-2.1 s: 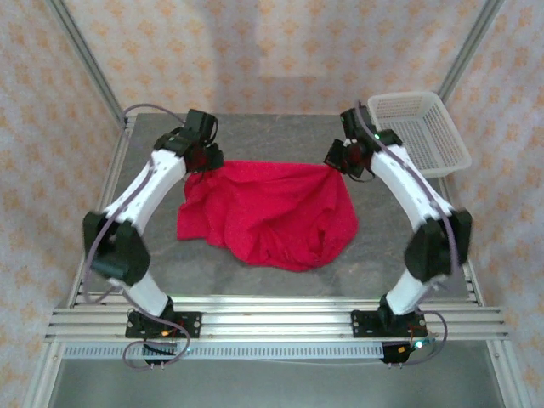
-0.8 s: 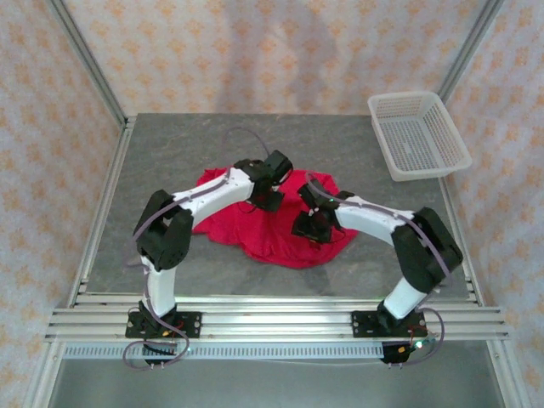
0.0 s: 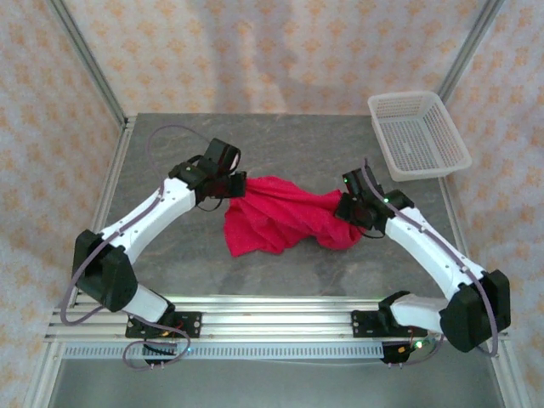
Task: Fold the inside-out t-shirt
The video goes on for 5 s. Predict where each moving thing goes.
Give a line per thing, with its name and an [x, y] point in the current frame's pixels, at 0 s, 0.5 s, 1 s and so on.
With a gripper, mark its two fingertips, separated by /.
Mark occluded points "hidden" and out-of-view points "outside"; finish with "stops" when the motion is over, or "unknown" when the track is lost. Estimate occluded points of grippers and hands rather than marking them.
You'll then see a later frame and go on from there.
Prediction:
red t-shirt: [288, 216] [290, 219] [286, 219] [271, 212] [279, 206] [282, 203] [281, 207] stops
robot's left gripper: [239, 186]/[239, 186] [257, 190]/[258, 189] [257, 186]/[257, 186] [251, 180]/[252, 180] [238, 186]/[238, 186] [252, 177]/[253, 177] [261, 181]/[262, 181] [262, 180]/[262, 180] [261, 181]/[261, 181] [260, 180]/[260, 180] [256, 168]/[257, 168]
robot's right gripper: [346, 212]/[346, 212] [314, 211]/[323, 214] [262, 197]/[263, 197] [270, 193]/[277, 199] [288, 166]/[289, 166] [308, 153]/[309, 154] [301, 172]/[312, 177] [290, 191]/[296, 192] [290, 196]/[299, 196] [293, 190]/[294, 190] [304, 154]/[304, 154]

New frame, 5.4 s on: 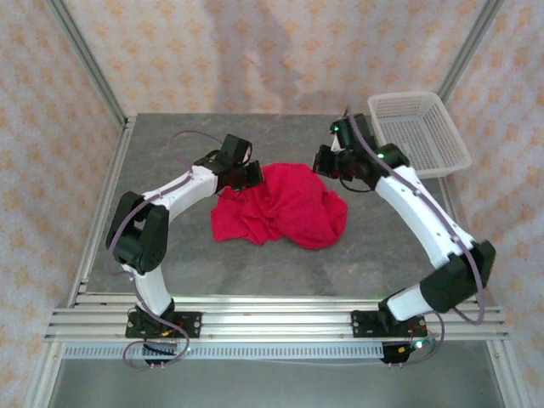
robot's left gripper: [259, 179]/[260, 178] [251, 177]/[255, 177] [233, 187]/[237, 186] [256, 199]/[268, 196] [267, 193]/[279, 190] [274, 175]/[274, 175] [259, 191]/[259, 191] [264, 193]/[265, 193] [274, 191]/[274, 191] stops
robot's right gripper: [317, 164]/[317, 164] [287, 183]/[297, 186] [270, 189]/[277, 191] [293, 196]/[293, 196] [288, 193]/[288, 193] [294, 198]/[294, 198] [302, 208]/[302, 208] [313, 211]/[314, 211] [303, 206]/[303, 206] [288, 202]/[294, 204] [302, 184]/[302, 184]

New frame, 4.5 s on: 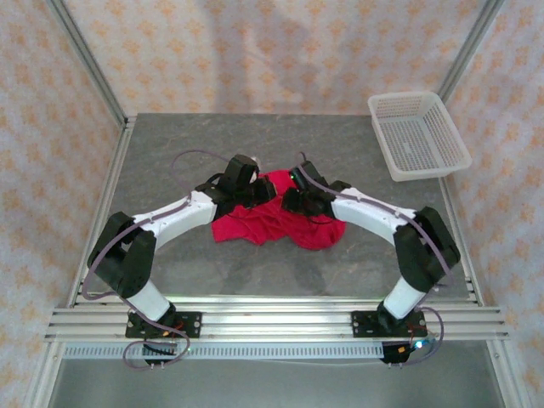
robot's left gripper: [274, 191]/[274, 191] [274, 189]/[274, 189] [283, 184]/[283, 184] [293, 177]/[293, 177] [288, 177]/[288, 177] [286, 181]/[286, 181] [281, 179]/[281, 179] [281, 175]/[281, 175] [291, 184]/[291, 183] stops
robot's right gripper: [287, 203]/[295, 205] [302, 185]/[302, 185] [325, 176]/[325, 177] [313, 184]/[319, 186] [295, 205]/[302, 208] [305, 204]/[315, 208] [302, 199]/[302, 199] [320, 190]/[320, 190] [335, 205]/[341, 213] [320, 193]/[331, 201] [312, 200]/[325, 207]

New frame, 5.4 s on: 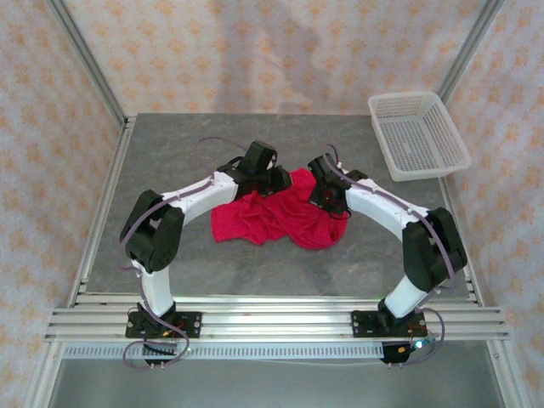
red t-shirt: [282, 209] [282, 208] [282, 207] [283, 193] [276, 162] [268, 144] [260, 159] [263, 193] [272, 212] [276, 219] [276, 219]
robot's left gripper: [285, 184]/[289, 182] [231, 180]/[241, 174] [229, 194]/[241, 188] [223, 156]/[223, 156] [147, 79]/[147, 79] [104, 69]/[104, 69] [42, 54]/[42, 54] [155, 104]/[156, 104] [177, 137]/[191, 126] [206, 188]/[219, 178] [207, 192]/[220, 182]
robot's right gripper: [324, 202]/[324, 202] [353, 187]/[353, 187] [354, 189]/[354, 189] [366, 173]/[366, 173] [402, 120]/[402, 120] [434, 85]/[434, 85] [485, 80]/[485, 80] [374, 86]/[374, 86] [344, 118]/[357, 128] [320, 143]/[332, 151] [321, 142]/[330, 148]

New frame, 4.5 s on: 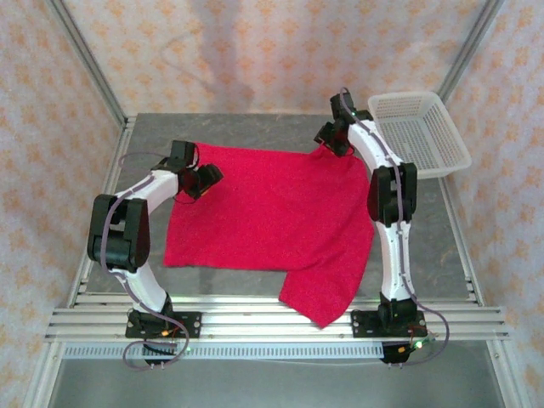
red t-shirt: [276, 219] [276, 219] [276, 219] [278, 215] [280, 211] [280, 206] [282, 182] stops
robot's left gripper: [206, 188]/[219, 178] [207, 192]/[220, 182] [207, 191]/[220, 181] [206, 191]/[219, 182] [202, 187]/[215, 177] [195, 198]/[209, 186] [194, 168]/[208, 157] [171, 175]/[182, 166] [171, 224]/[182, 215] [177, 225]/[178, 224] [179, 221]/[179, 221]
robot's right gripper: [320, 142]/[332, 151] [321, 142]/[330, 148] [324, 149]/[329, 153] [321, 132]/[321, 132] [308, 121]/[322, 131] [327, 176]/[343, 185] [330, 144]/[344, 153] [329, 158]/[346, 166] [336, 215]/[352, 221] [336, 249]/[352, 255] [332, 270]/[346, 276]

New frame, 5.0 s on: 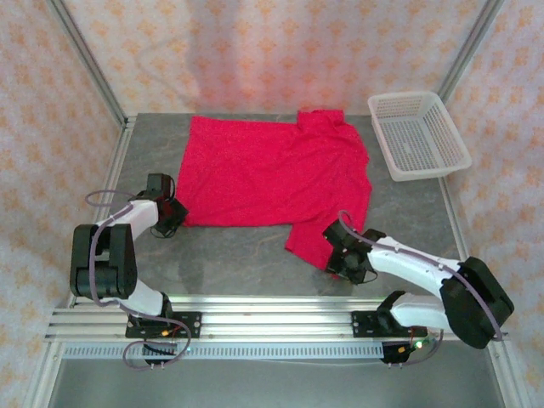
red t-shirt: [282, 180] [271, 165] [266, 163] [265, 174] [268, 192] [271, 211] stops
robot's left gripper: [179, 221]/[179, 221] [166, 175]/[166, 175] [103, 107]/[103, 107] [91, 84]/[91, 84] [180, 123]/[180, 123] [176, 149]/[194, 136] [186, 200]/[201, 185] [178, 195]/[194, 179] [177, 187]/[193, 172] stops
robot's right gripper: [332, 271]/[346, 276] [342, 196]/[342, 196] [430, 120]/[431, 120] [513, 100]/[513, 100] [361, 80]/[362, 80] [324, 131]/[347, 138] [323, 201]/[345, 211] [326, 169]/[345, 180] [319, 149]/[329, 157] [319, 151]/[327, 157] [323, 144]/[323, 144]

